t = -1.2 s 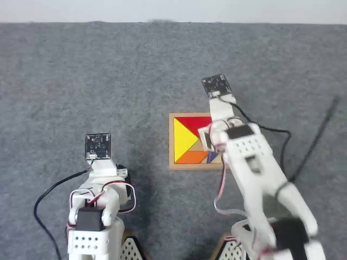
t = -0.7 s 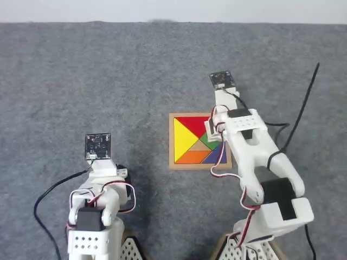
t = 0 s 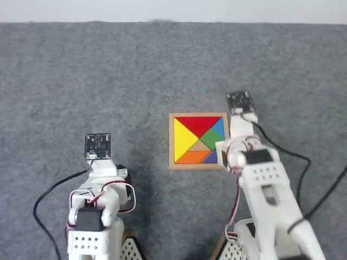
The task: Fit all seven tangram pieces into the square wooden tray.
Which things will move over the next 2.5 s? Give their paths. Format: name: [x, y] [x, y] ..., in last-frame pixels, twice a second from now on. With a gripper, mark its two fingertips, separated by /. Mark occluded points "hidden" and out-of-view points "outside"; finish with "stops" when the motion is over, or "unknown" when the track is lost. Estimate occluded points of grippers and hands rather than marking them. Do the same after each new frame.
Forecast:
right gripper: [240, 148]/[232, 149] [246, 156]/[239, 157] [253, 162]/[248, 162] [259, 164]/[255, 164] stops

